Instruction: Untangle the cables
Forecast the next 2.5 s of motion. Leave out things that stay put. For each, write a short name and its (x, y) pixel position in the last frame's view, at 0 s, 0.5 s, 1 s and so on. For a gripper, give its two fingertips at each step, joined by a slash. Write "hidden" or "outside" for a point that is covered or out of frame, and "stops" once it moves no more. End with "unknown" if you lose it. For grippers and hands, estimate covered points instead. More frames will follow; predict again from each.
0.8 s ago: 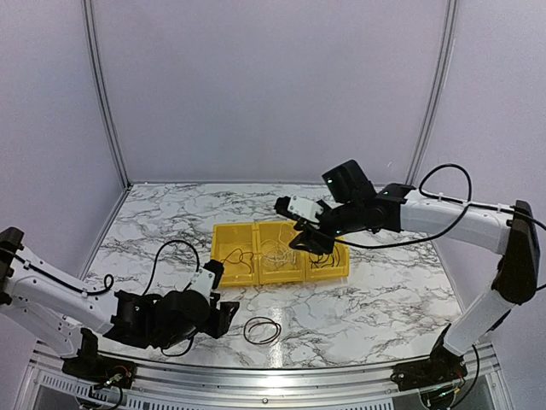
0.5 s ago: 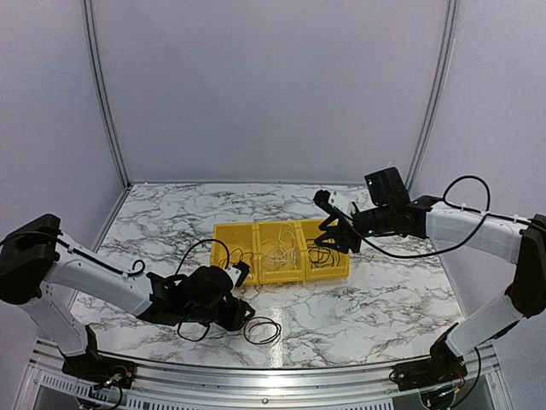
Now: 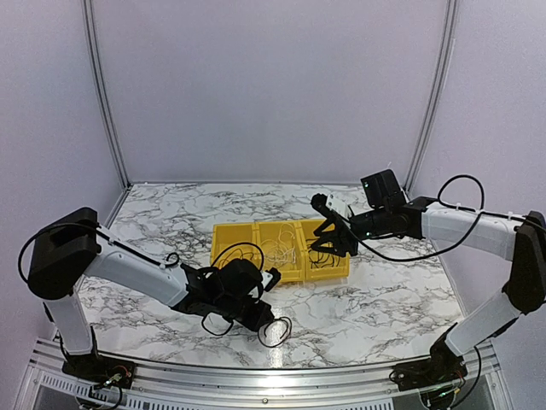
coiled dark red and black cable: (275, 332) (282, 316) (276, 255) (273, 249) (261, 235) (226, 226)
robot's left gripper: (270, 319)/(272, 320) (275, 302)/(275, 302) (262, 243)/(263, 243) (258, 238)/(259, 238) (243, 223)/(244, 223) (212, 215)/(212, 215)
robot's right gripper: (312, 247)/(315, 234) (313, 246)/(316, 234) (301, 218)/(304, 203) (284, 243)/(288, 232) (290, 236)/(295, 232) (322, 219)/(329, 215)

